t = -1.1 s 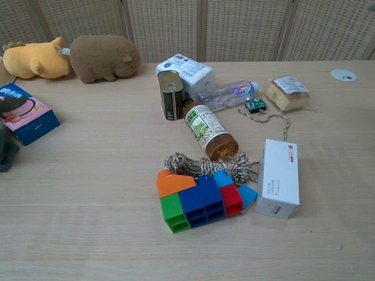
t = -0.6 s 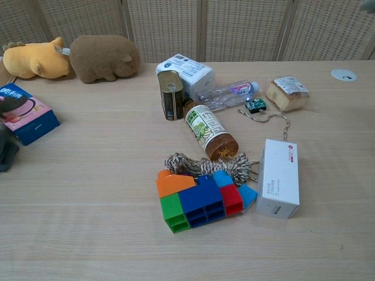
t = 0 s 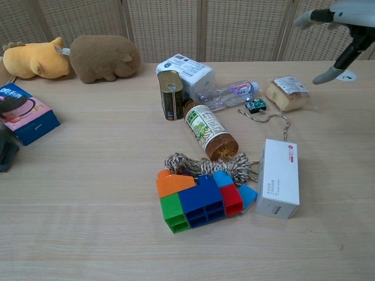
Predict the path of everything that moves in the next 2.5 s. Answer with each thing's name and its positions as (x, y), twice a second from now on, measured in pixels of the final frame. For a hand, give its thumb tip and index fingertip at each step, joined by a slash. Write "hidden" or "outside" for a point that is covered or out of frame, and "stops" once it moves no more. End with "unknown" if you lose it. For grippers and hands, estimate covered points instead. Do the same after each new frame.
wrapped bread: (288, 94) (288, 94) (288, 94) (290, 96) (304, 105) (317, 80)
robot hand: (313, 82)/(294, 25) (288, 90)/(271, 46) (284, 105)/(268, 68) (287, 110)/(274, 78) (292, 112)/(287, 91) (304, 89)/(296, 63)

